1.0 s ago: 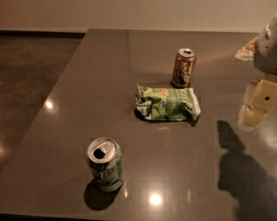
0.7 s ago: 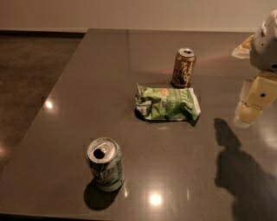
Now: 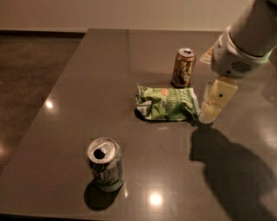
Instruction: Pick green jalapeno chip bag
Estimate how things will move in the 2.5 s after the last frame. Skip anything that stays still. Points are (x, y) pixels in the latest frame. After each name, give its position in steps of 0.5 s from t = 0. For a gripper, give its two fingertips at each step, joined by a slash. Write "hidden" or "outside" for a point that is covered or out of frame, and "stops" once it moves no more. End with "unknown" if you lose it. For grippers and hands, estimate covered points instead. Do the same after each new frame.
green jalapeno chip bag: (168, 104) (168, 104) (168, 104) (167, 100) (166, 96) (166, 94)
robot gripper: (205, 121)/(201, 60) (190, 123)/(188, 66) (178, 121)/(177, 71) (177, 111)/(176, 76) (175, 100)/(174, 81) (174, 93)/(172, 85)

